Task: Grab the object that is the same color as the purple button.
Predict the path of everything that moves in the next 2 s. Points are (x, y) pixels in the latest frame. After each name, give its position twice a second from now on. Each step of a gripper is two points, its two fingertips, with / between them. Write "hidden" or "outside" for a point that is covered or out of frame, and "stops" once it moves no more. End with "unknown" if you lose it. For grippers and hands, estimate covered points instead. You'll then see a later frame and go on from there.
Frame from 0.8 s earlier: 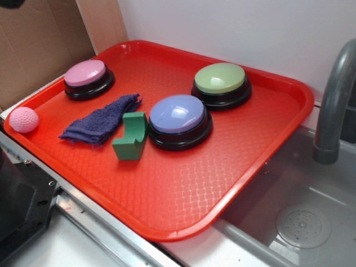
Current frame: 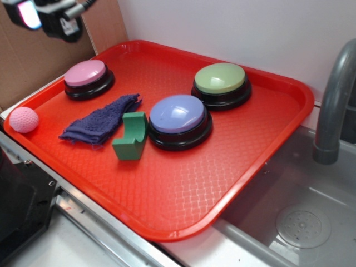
robot's right gripper: (41, 31)/(73, 38) (82, 79)/(118, 81) (97, 103)/(132, 105) (107, 114)/(135, 113) (108, 111)/(126, 111)

